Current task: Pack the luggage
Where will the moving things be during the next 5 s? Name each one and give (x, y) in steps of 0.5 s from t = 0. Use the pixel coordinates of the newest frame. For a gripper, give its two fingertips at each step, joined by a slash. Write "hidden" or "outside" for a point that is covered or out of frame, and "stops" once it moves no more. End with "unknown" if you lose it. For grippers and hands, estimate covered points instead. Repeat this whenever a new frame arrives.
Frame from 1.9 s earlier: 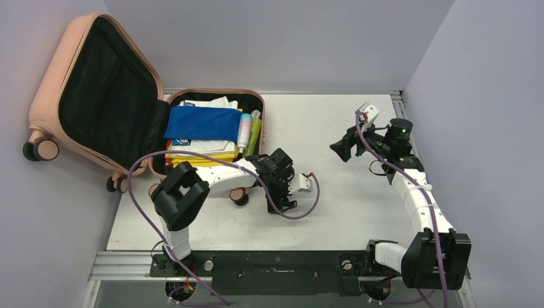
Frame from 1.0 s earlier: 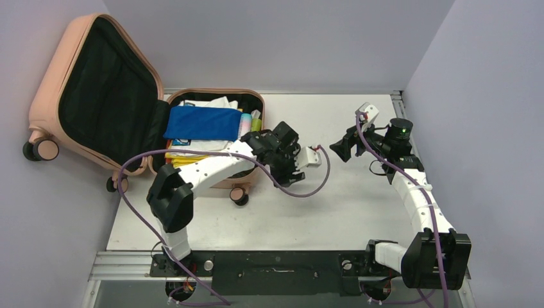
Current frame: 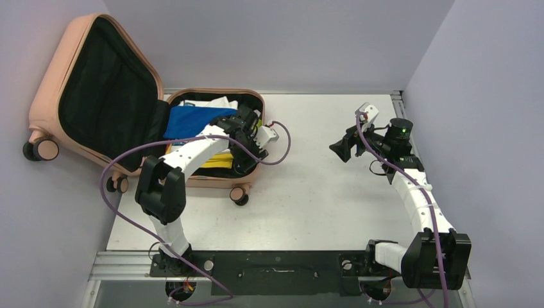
pink hard-shell suitcase: (146, 115) (146, 115) (146, 115) (146, 115) (146, 115) (146, 115) (146, 115) (147, 115) (159, 116) (182, 119) (190, 123)
robot's left gripper: (242, 158)/(250, 170) (242, 161)/(251, 173) (241, 143)/(255, 162) (185, 84)/(209, 107) (96, 59)/(132, 78) (24, 36)/(71, 56) (56, 62)/(95, 80) (63, 71)/(75, 75) (81, 67)/(84, 69) (157, 70)/(161, 72) (219, 95)/(223, 98)
robot's right gripper: (330, 146)/(347, 130) (330, 146)/(346, 130) (330, 146)/(346, 130) (330, 146)/(346, 130) (328, 147)/(343, 131) (328, 147)/(343, 131) (328, 147)/(342, 131) (327, 147)/(342, 131) (300, 146)/(312, 130) (259, 126)/(267, 125) (225, 120)/(226, 122)

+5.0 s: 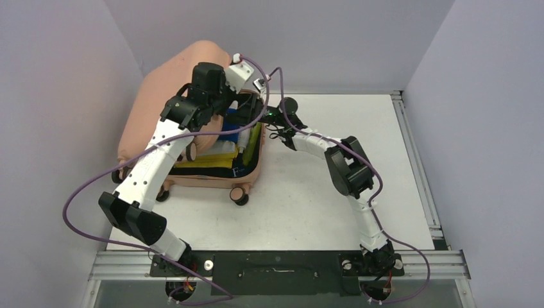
pink hard-shell suitcase: (190, 123) (185, 124) (188, 125) (204, 127) (216, 127) (222, 130) (225, 134) stops
small dark blue box: (239, 170) (229, 173) (227, 173) (231, 173) hidden hidden hidden hidden hidden hidden hidden
robot's left gripper: (221, 97)/(224, 100) (214, 92)/(236, 108) (209, 87)/(233, 99) (160, 93)/(190, 97) (148, 103)/(176, 105) (148, 110)/(174, 111) (145, 118)/(169, 113) (152, 117)/(172, 111) (154, 113)/(174, 108) (155, 113)/(175, 108) (160, 111)/(179, 107)
robot's right gripper: (223, 120)/(224, 122) (212, 131)/(212, 132) (219, 137)/(220, 139) (233, 139)/(236, 142) (258, 121)/(261, 128) (275, 107)/(283, 110) (282, 112)/(295, 113) (269, 113)/(278, 117) (268, 113)/(277, 119) (269, 115)/(277, 121) (271, 117)/(278, 124)

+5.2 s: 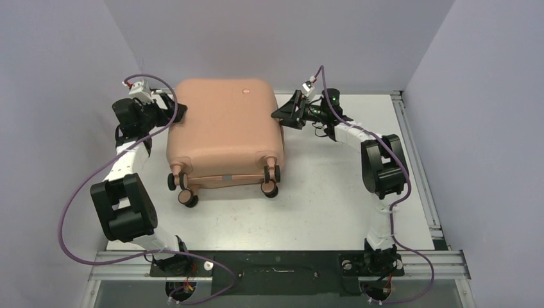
pink hard-shell suitcase: (225, 134) (240, 137) (255, 139) (268, 142) (273, 144) (276, 143) (280, 141) (285, 139) (287, 139) (288, 139) (295, 140)
robot's left gripper: (168, 111)/(186, 108) (171, 111)/(190, 108) (190, 110)/(213, 110) (225, 116)/(244, 124) (211, 119)/(228, 120) (200, 128)/(217, 125) (199, 123)/(216, 120) (201, 118)/(217, 115) (208, 99)/(223, 96) (216, 92)/(228, 90) (228, 101)/(238, 99)
robot's right gripper: (271, 118)/(278, 124) (274, 120)/(280, 127) (301, 117)/(310, 119) (307, 142)/(322, 128) (309, 187)/(314, 158) (297, 214)/(294, 186) (324, 194)/(333, 168) (366, 179)/(385, 161) (354, 170)/(372, 147) (346, 171)/(367, 156) (364, 149)/(389, 141)

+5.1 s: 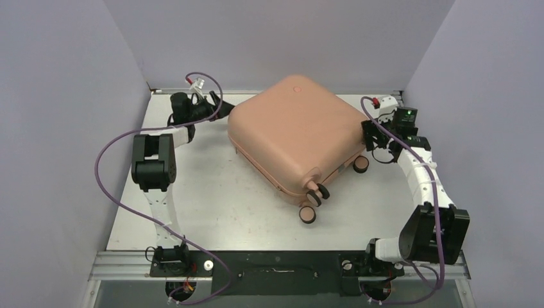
robot's left gripper: (229, 110)/(239, 108) (234, 127)/(242, 123) (234, 123)/(246, 120) (238, 123)/(251, 121) (239, 117)/(253, 115) (231, 120)/(251, 118) (236, 117)/(255, 117) (254, 106)/(271, 106) (254, 105)/(264, 101) (234, 110)/(249, 104) (217, 122)/(237, 119)
robot's right gripper: (367, 141)/(393, 134) (363, 116)/(387, 110) (367, 111)/(393, 106) (372, 150)/(393, 150) (362, 158)/(366, 162) (361, 156)/(364, 159) (360, 153)/(364, 155) (355, 143)/(359, 143) (352, 141)/(355, 142) (350, 146)/(363, 146) (348, 142)/(362, 142)

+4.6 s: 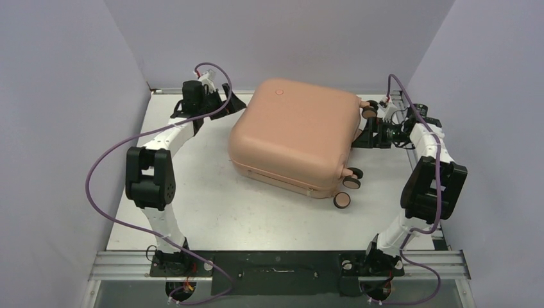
pink hard-shell suitcase: (297, 138) (294, 137) (294, 136) (286, 134) (280, 133) (280, 133) (280, 133) (281, 134) (286, 134) stops
robot's left gripper: (230, 111)/(246, 105) (218, 122)/(238, 120) (225, 125)/(243, 123) (230, 114)/(245, 106) (244, 99)/(251, 95) (221, 103)/(231, 95) (218, 118)/(226, 105) (227, 120)/(229, 105) (233, 110)/(226, 95) (242, 103)/(235, 91) (226, 100)/(236, 95)
robot's right gripper: (351, 145)/(364, 145) (347, 142)/(361, 141) (347, 138)/(362, 136) (347, 135)/(362, 133) (337, 130)/(348, 128) (348, 136)/(360, 131) (357, 150)/(369, 143) (354, 151)/(365, 144) (339, 139)/(347, 133) (335, 131)/(344, 123) (362, 163)/(376, 145)

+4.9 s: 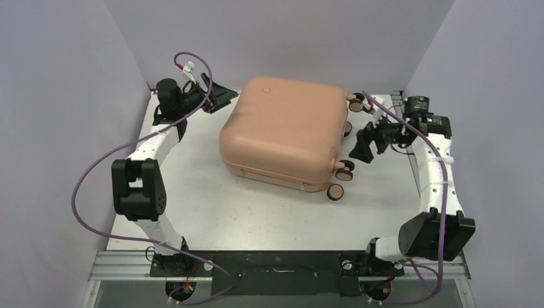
pink hard-shell suitcase: (286, 134) (286, 134) (283, 128) (278, 120) (276, 116) stops
robot's left gripper: (231, 101)/(237, 93) (222, 105)/(239, 105) (218, 114)/(238, 116) (216, 114)/(236, 116) (216, 117)/(236, 119) (205, 106)/(226, 109) (198, 106)/(220, 109) (190, 109)/(214, 112) (186, 108)/(210, 111) stops
robot's right gripper: (349, 154)/(362, 138) (345, 189)/(355, 168) (333, 175)/(349, 157) (326, 153)/(343, 137) (345, 170)/(362, 152) (310, 195)/(319, 173) (293, 182)/(309, 163) (299, 176)/(316, 162) (300, 171)/(318, 157) (311, 160)/(329, 151) (301, 166)/(316, 157)

